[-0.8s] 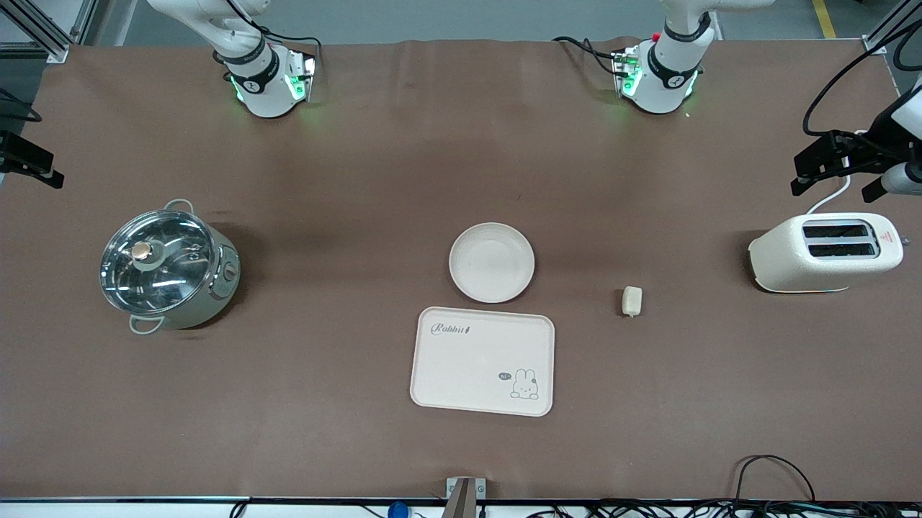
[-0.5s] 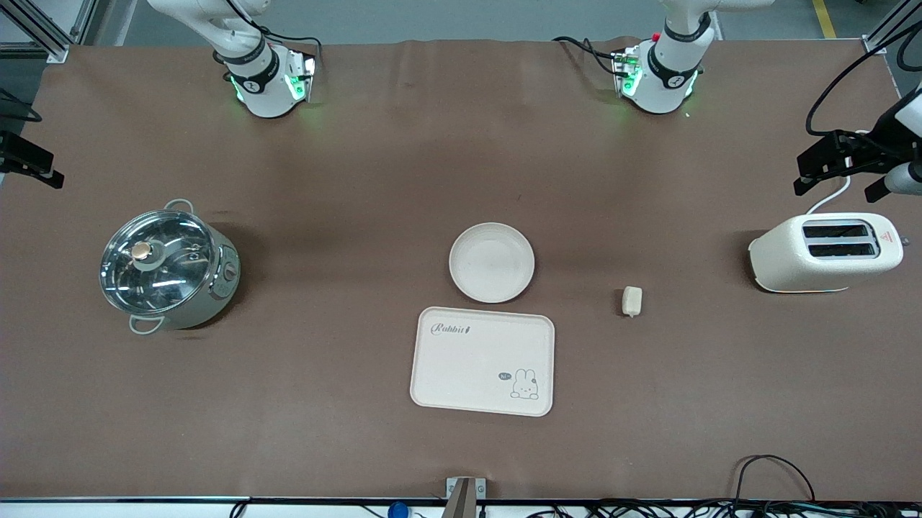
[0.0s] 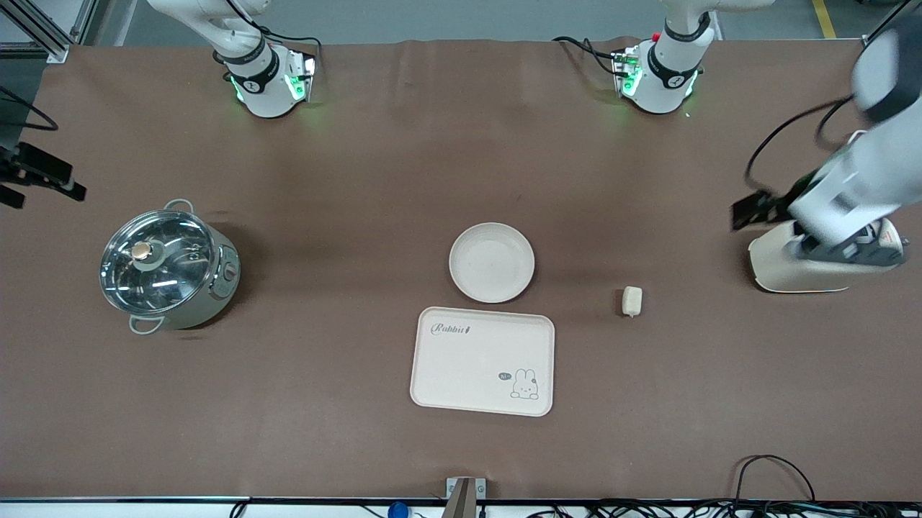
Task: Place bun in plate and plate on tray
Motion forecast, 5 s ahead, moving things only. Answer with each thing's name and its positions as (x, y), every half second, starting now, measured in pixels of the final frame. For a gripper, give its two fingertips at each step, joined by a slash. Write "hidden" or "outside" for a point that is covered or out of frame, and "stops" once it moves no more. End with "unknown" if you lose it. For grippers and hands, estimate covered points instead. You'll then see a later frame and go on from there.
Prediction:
small white bun: (631, 301) (630, 300) (597, 294) (564, 287) (534, 282) (507, 283) (481, 283) (473, 308) (468, 337) (467, 363) (467, 370)
round cream plate: (491, 262) (491, 262) (491, 262) (491, 262) (491, 262) (491, 263) (491, 263) (487, 288) (483, 317) (482, 343) (481, 349)
robot's left gripper: (735, 226)/(790, 231) (623, 297)/(663, 302) (610, 302)/(639, 305) (596, 305)/(603, 306) (510, 281)/(519, 279) (483, 287)/(515, 279) (576, 311)/(619, 312) (706, 280)/(763, 282) (786, 201)/(852, 203) (785, 195)/(853, 197) (799, 196)/(866, 197)
robot's right gripper: (28, 204)/(84, 197) (178, 284)/(219, 278) (328, 278)/(363, 274) (414, 258)/(449, 253) (423, 256)/(456, 254) (437, 258)/(462, 257) (449, 265)/(454, 264) (455, 266)/(456, 266) (450, 296)/(452, 296) (441, 343)/(443, 343) (439, 352)/(441, 352)

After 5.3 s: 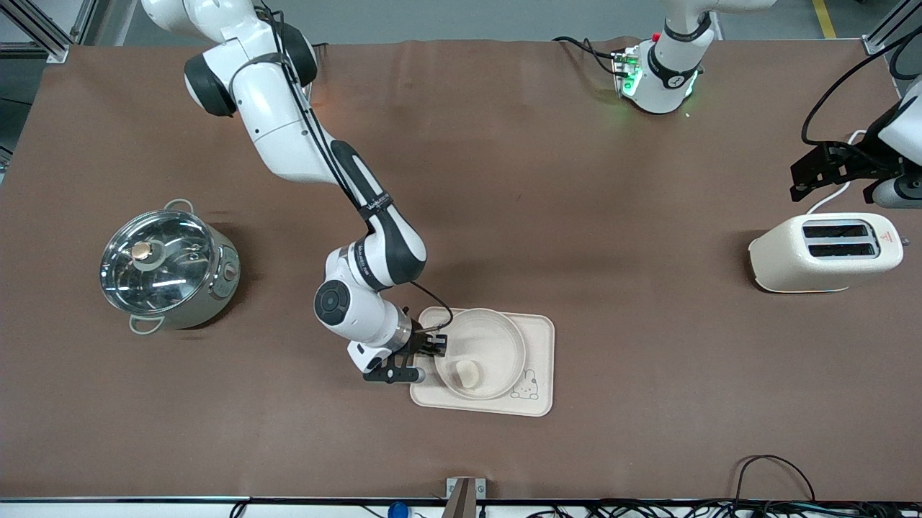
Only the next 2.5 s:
robot's right gripper: (433, 353)/(442, 353) (404, 367)/(439, 367) (300, 363)/(343, 360) (148, 278)/(204, 278) (55, 239)/(111, 238) outside/(59, 186)

